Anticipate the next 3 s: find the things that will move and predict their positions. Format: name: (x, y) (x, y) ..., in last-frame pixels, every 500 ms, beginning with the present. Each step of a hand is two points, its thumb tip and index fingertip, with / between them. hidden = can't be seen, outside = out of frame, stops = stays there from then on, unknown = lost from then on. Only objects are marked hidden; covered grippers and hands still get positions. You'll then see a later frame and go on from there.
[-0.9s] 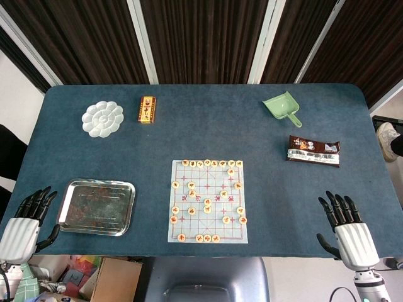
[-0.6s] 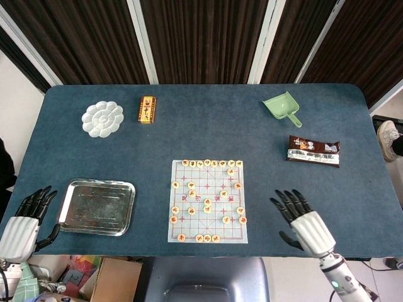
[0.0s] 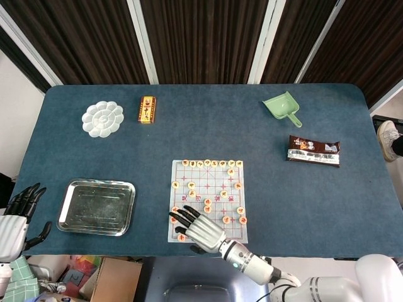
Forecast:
round wooden Chinese chess piece: (181, 238) (181, 238) (182, 238) (182, 235) (183, 230) stops
right robot hand: (191, 247)/(176, 230) (186, 244)/(175, 230) (183, 243)/(177, 235) (184, 239)/(177, 230) (185, 235)/(176, 224) (219, 226)/(209, 204) (257, 219)/(247, 185)

